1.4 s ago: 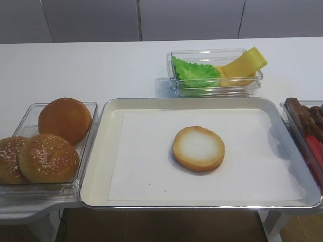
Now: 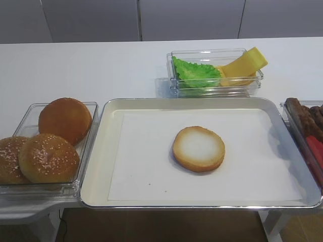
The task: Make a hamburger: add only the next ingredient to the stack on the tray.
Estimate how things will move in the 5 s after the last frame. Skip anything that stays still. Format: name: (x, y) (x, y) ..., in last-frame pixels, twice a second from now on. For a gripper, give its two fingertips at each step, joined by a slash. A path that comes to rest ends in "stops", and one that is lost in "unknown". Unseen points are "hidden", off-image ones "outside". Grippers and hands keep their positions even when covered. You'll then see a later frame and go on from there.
red tomato slice: (317, 151) (317, 151) (317, 151) (317, 151) (317, 151) (317, 151) (317, 151) (316, 131) (315, 104) (301, 82) (240, 104)
robot's right gripper: outside outside outside (319, 137)/outside (310, 152)/outside (307, 146)/outside (311, 151)/(319, 149) (315, 148)/(319, 148) outside (305, 59)/(309, 58) (228, 93)/(232, 92)

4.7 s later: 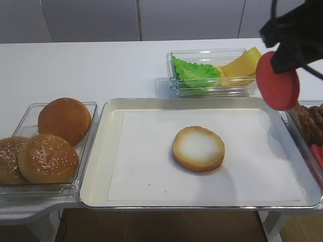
red tomato slice: (278, 81) (225, 114) (219, 122) (218, 126) (208, 137) (202, 147) stops
robot's right gripper: (276, 65)/(280, 64) (219, 105)/(223, 103) (211, 115)/(214, 114) (211, 119)/(218, 116) (200, 130)/(222, 122) (198, 133)/(225, 124) (267, 93)/(296, 91) outside outside outside outside

